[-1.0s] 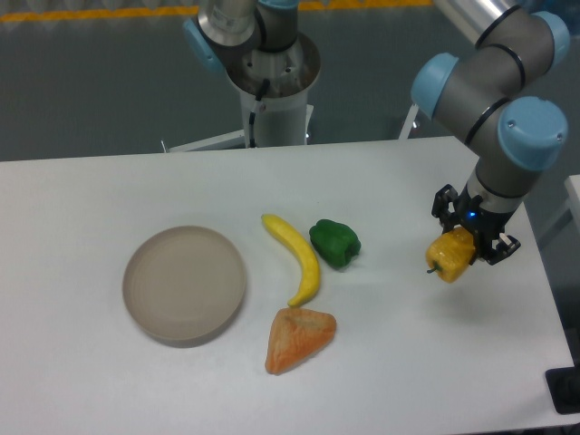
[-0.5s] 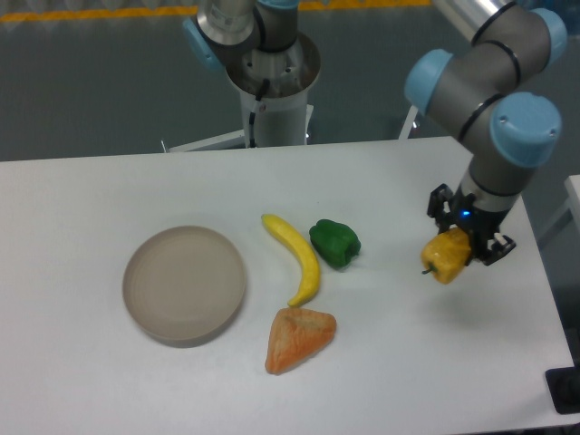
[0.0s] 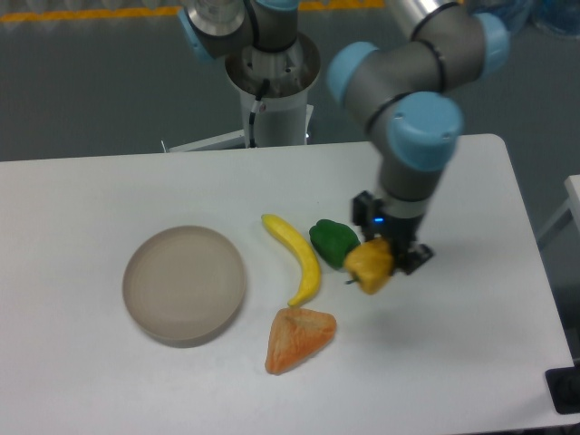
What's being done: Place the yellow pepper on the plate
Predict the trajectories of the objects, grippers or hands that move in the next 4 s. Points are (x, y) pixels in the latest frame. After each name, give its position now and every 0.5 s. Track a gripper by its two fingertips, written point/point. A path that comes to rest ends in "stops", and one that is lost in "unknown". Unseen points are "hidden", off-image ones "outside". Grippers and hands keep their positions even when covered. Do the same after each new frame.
yellow bell pepper: (370, 265) (263, 264) (195, 264) (175, 263) (196, 256) stops
gripper: (384, 263)/(379, 258) (286, 258)/(283, 254) (207, 260)/(202, 253) (193, 267)/(179, 247) (204, 275)/(176, 236) (367, 262)/(326, 227) (487, 247)/(446, 211) (489, 250)/(449, 214) (496, 256)/(455, 220)

